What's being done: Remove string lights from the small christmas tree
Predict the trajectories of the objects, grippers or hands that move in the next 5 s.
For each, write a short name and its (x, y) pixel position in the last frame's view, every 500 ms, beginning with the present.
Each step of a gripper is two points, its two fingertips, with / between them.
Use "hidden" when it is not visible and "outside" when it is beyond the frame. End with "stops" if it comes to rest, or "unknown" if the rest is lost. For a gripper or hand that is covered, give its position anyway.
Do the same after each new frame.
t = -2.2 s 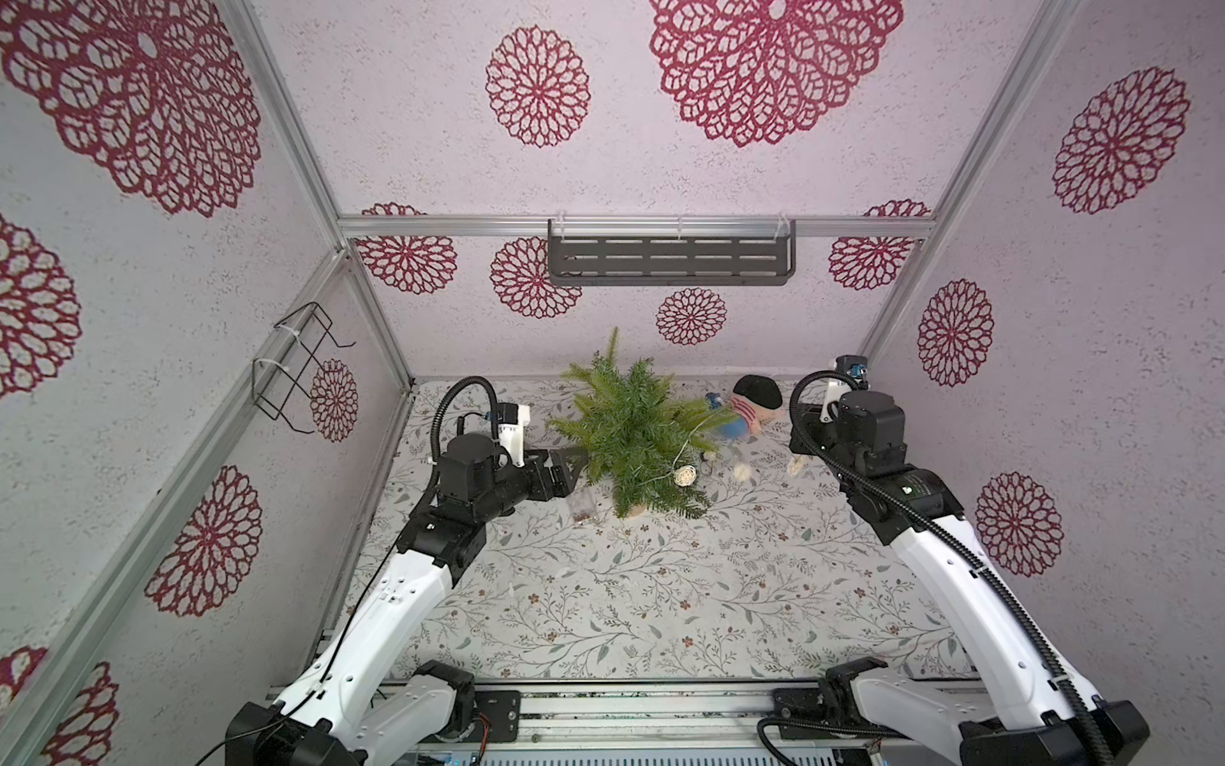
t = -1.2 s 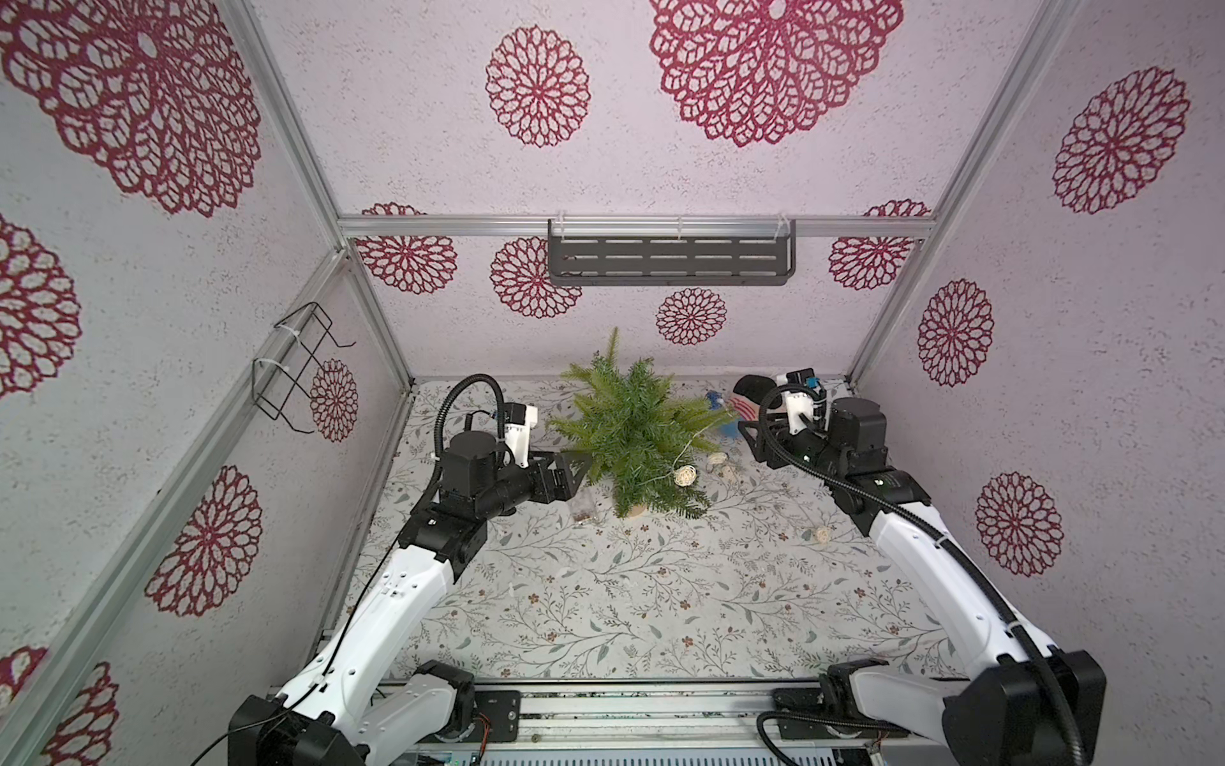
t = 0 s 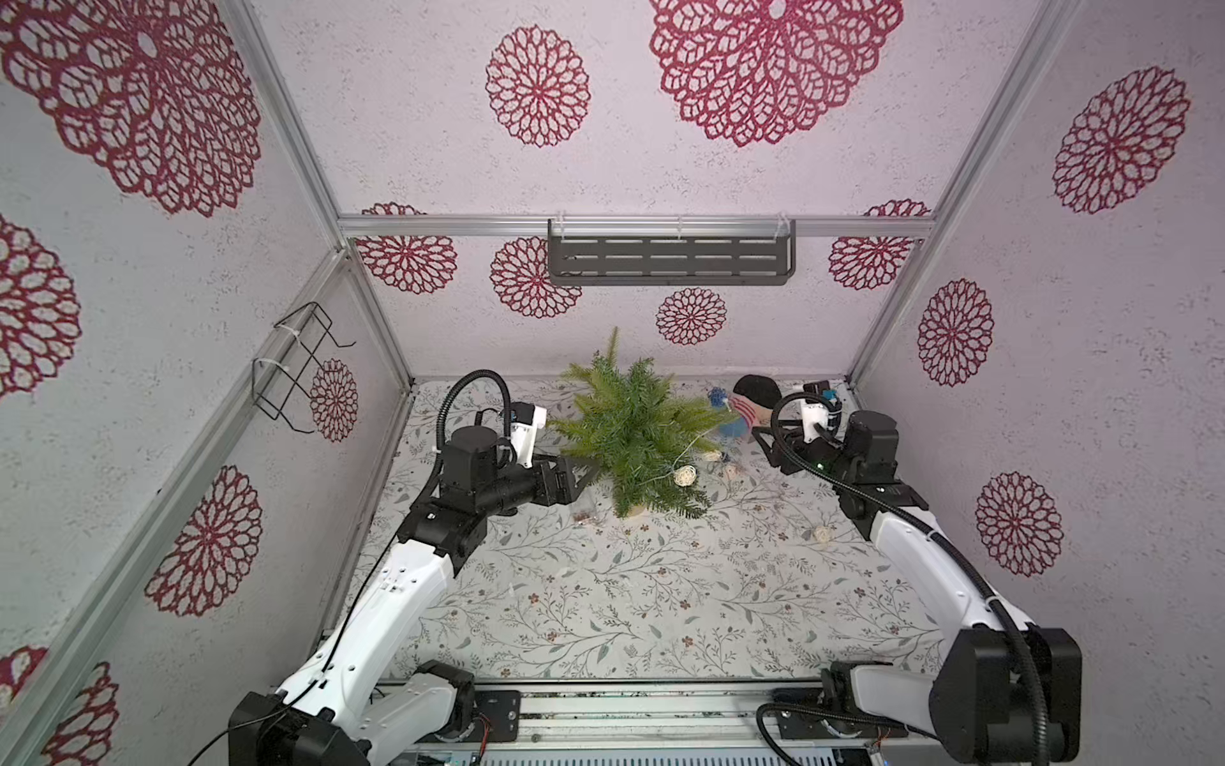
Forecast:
string lights with white and blue balls: (701, 475) (701, 475) (701, 475) (702, 473) (704, 469) (706, 465) (705, 477) (705, 488) (704, 497) stops
robot's left gripper: (565, 462)/(598, 466) (566, 462)/(597, 468) (571, 464)/(601, 469) (574, 453)/(604, 458) (575, 449)/(605, 452) (565, 469)/(596, 465) (562, 492)/(589, 480) (566, 498)/(591, 484) (566, 489)/(591, 477) stops
robot's right gripper: (752, 430)/(773, 424) (731, 445)/(746, 438) (724, 428)/(730, 425) (739, 421)/(740, 420) (754, 393)/(755, 393) (759, 394)/(760, 393) (755, 422)/(756, 421) (759, 462)/(760, 462) (760, 499)/(762, 498) (745, 534)/(753, 535) (732, 506)/(764, 502)

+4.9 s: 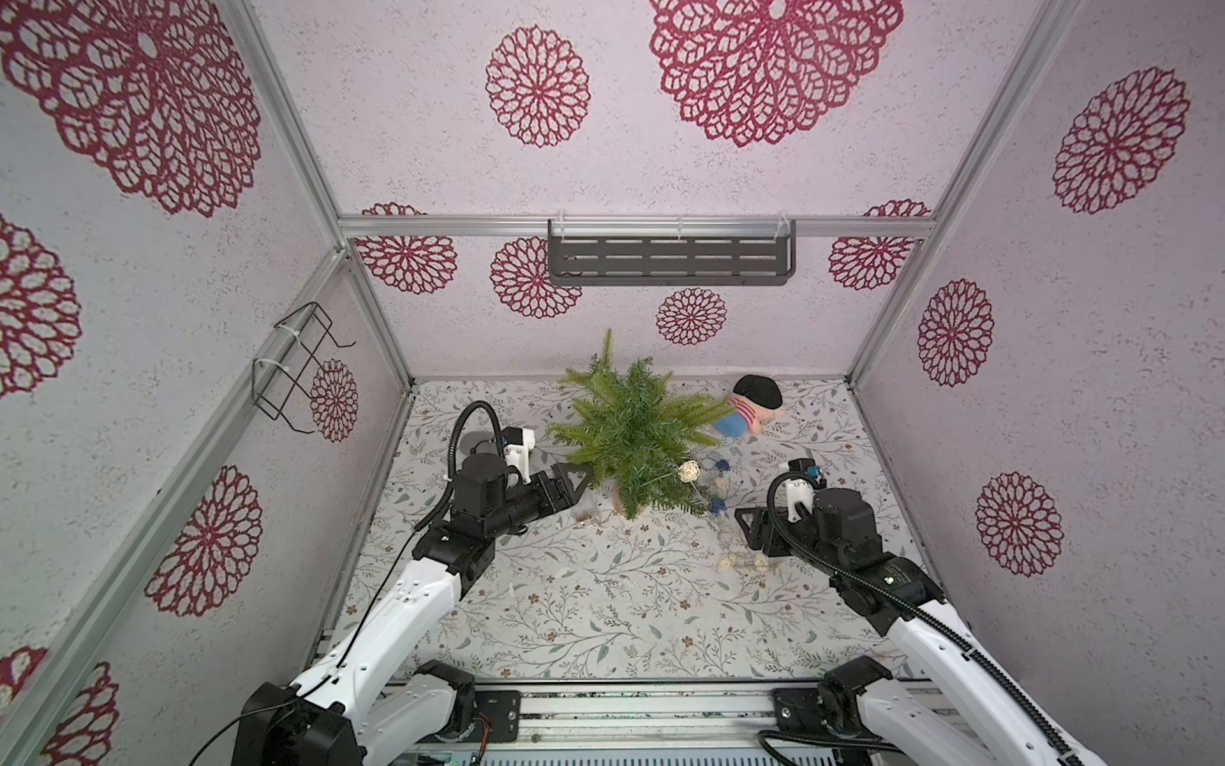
string lights with white and blue balls: (701, 504) (701, 504) (701, 504) (699, 504) (689, 507) (675, 506) (666, 507) (658, 509) (650, 512) stops
robot's left gripper: (567, 483)/(593, 472) (567, 484)/(594, 473) (568, 487)/(595, 477) (569, 487)/(595, 478) (571, 489)/(597, 479) (572, 489)/(600, 487) (605, 470)/(628, 492) (618, 466)/(634, 485) (614, 469)/(630, 488) (600, 464)/(626, 489) (581, 460)/(614, 482)
robot's right gripper: (736, 514)/(767, 513) (704, 504)/(724, 497) (687, 495)/(693, 492) (688, 486)/(689, 486) (681, 470)/(682, 470) (653, 468)/(653, 467) (643, 463)/(644, 462) (638, 468)/(639, 467) (631, 476)/(631, 475) (623, 480)/(623, 479) (619, 479)/(619, 478)

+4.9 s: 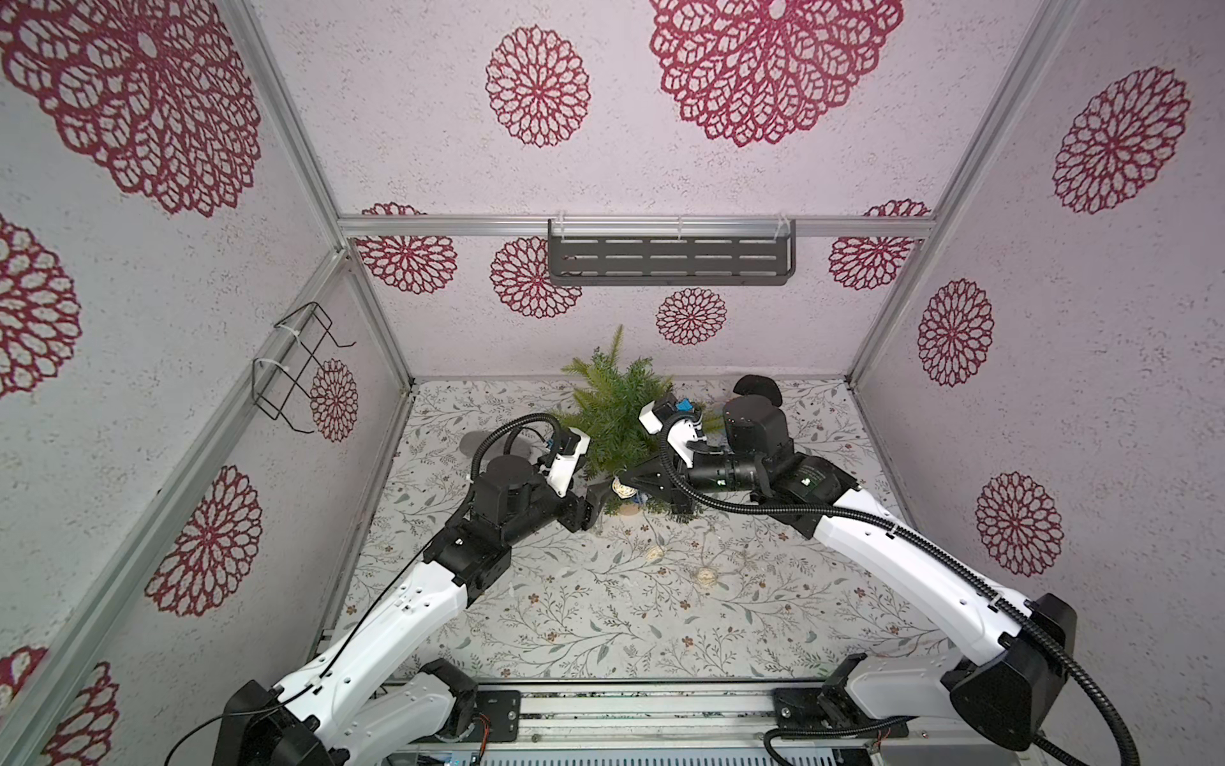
string lights with white and blue balls: (643, 517) (637, 516) (633, 519) (628, 523) (623, 534) (611, 534) (595, 521) (600, 551) (622, 554) (657, 536) (699, 524)
robot's left gripper: (586, 462)/(617, 485) (570, 455)/(606, 476) (546, 448)/(588, 465) (532, 461)/(575, 477) (523, 493)/(564, 502) (508, 481)/(549, 482) (488, 466)/(529, 461) (496, 464)/(534, 459) (552, 493)/(585, 492) (523, 482)/(558, 477) (514, 479)/(550, 473)
robot's right gripper: (620, 479)/(620, 478) (616, 481)/(616, 480) (611, 484)/(611, 483) (600, 492)/(600, 491) (589, 512)/(589, 511) (561, 515)/(561, 514) (546, 487)/(546, 486) (555, 541)/(555, 540) (620, 547)/(621, 545) (710, 520)/(711, 520) (792, 485)/(794, 485)

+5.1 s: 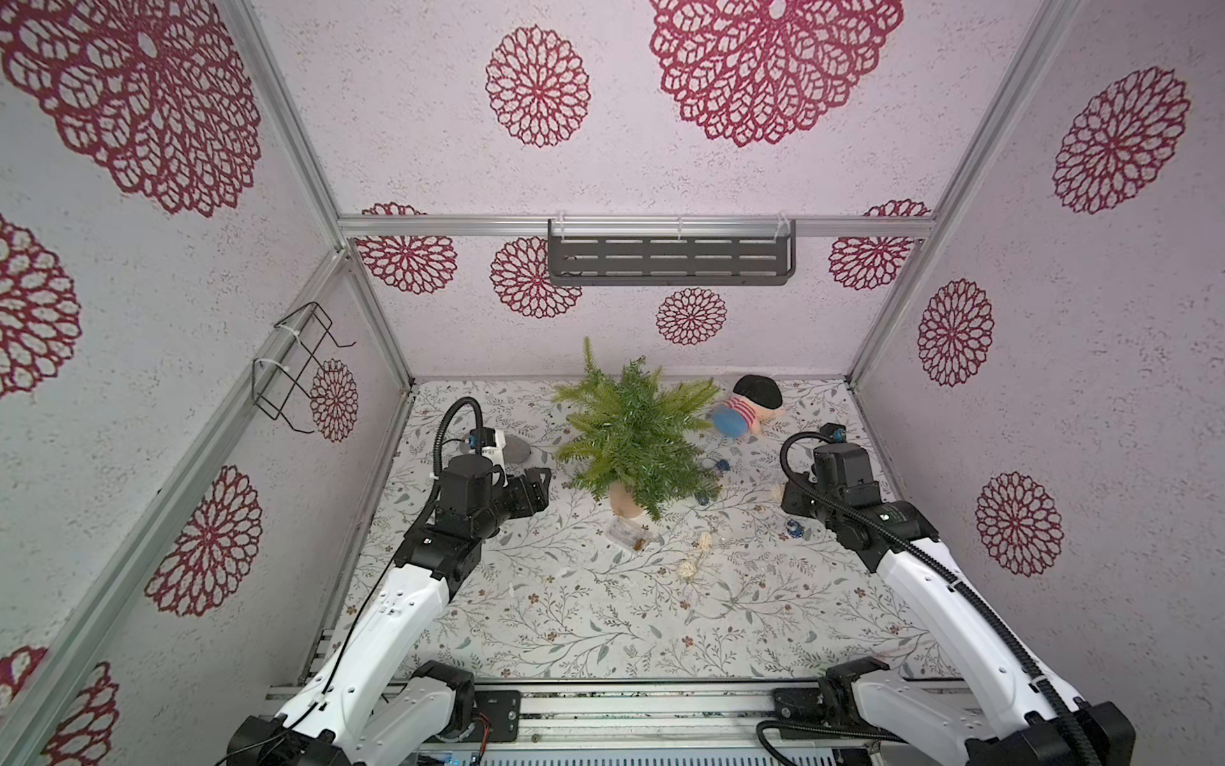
string lights with white and blue balls: (704, 523) (712, 525) (737, 526) stops
robot's left gripper: (513, 479)/(549, 473) (507, 478)/(543, 470) (507, 475)/(543, 468) (496, 471)/(531, 461) (467, 479)/(506, 464) (457, 480)/(496, 464) (460, 481)/(498, 467) (463, 494)/(500, 481) (434, 485)/(484, 471) (418, 511)/(467, 496) (422, 487)/(469, 475)
robot's right gripper: (797, 485)/(799, 486) (805, 488)/(807, 489) (829, 477)/(831, 477) (829, 499)/(859, 512) (810, 492)/(851, 505) (841, 461)/(896, 484) (795, 506)/(845, 514) (802, 472)/(853, 483) (800, 485)/(849, 495) stops

